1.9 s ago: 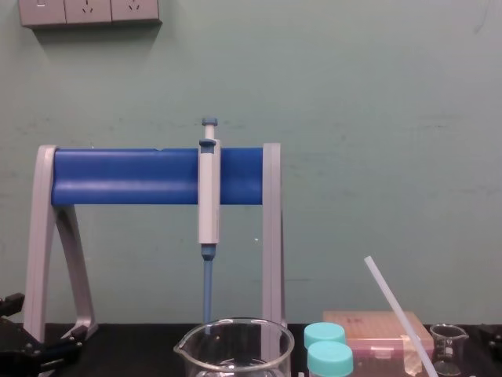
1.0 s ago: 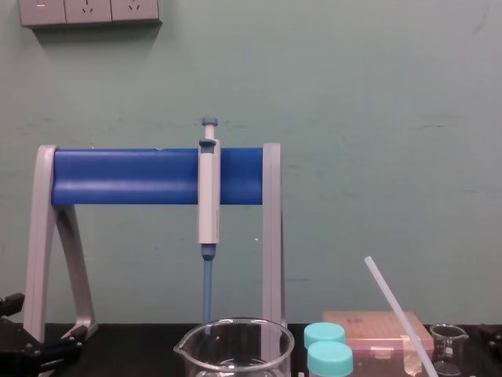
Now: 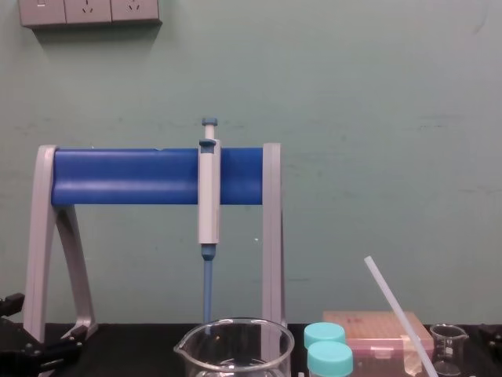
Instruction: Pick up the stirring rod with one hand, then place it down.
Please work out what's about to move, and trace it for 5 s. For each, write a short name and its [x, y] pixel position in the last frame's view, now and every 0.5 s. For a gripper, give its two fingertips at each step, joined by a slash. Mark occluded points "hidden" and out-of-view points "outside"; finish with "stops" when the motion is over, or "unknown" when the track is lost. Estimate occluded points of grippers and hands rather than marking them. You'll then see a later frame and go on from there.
right gripper: [481, 331]/[500, 298] [483, 320]/[500, 286] [464, 263]/[500, 222] [392, 251]/[449, 208] [366, 272]/[416, 235] [351, 288]/[397, 257] [347, 300]/[392, 271] [347, 307]/[391, 278] [348, 307]/[390, 279] [353, 303]/[384, 282] [366, 297]/[377, 289]

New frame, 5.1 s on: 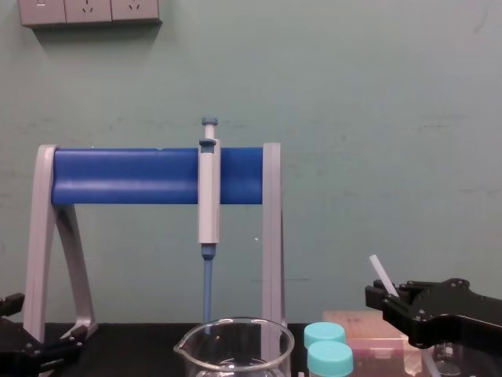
white stirring rod: [424, 351] [425, 350] [424, 335] [425, 292] [445, 260] [465, 250] [471, 261] stops
right gripper: [369, 295]/[376, 290] [370, 295]/[376, 290] [373, 276]/[379, 272] [381, 227]/[388, 223] [406, 191]/[414, 187] [428, 180]/[437, 176] [434, 191]/[443, 187] stops

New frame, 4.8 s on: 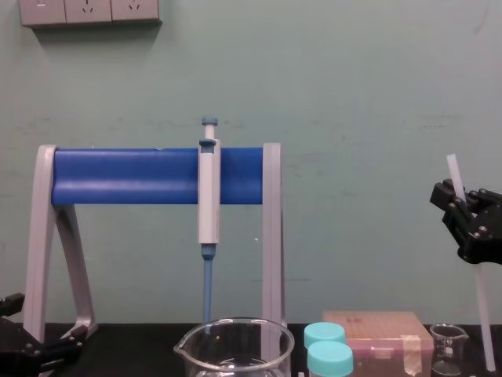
white stirring rod: [471, 262] [471, 262] [471, 262] [471, 262] [471, 262] [470, 262] [462, 259] [454, 257] [445, 264] [436, 276] [426, 289]
right gripper: [434, 192]/[443, 188] [434, 192]/[443, 188] [434, 192]/[443, 188] [434, 192]/[443, 188] [434, 192]/[443, 188] [432, 192]/[441, 188] [423, 188]/[433, 184] [414, 185]/[425, 180] [404, 192]/[415, 187] [394, 206]/[403, 201] [383, 220]/[392, 215]

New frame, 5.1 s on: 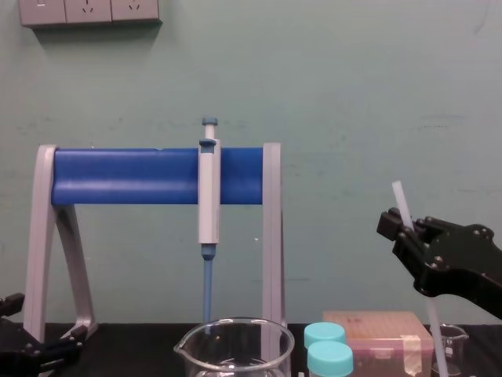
white stirring rod: [424, 291] [424, 313] [424, 324] [425, 328] [426, 332] [417, 333] [418, 348] stops
right gripper: [380, 222]/[390, 218] [378, 244]/[386, 239] [378, 255]/[386, 251] [378, 260]/[387, 255] [379, 265]/[387, 260] [365, 268]/[394, 254] [357, 272]/[402, 250] [357, 263]/[406, 239] [371, 232]/[424, 210] [420, 255]/[472, 229] [452, 282]/[500, 252]

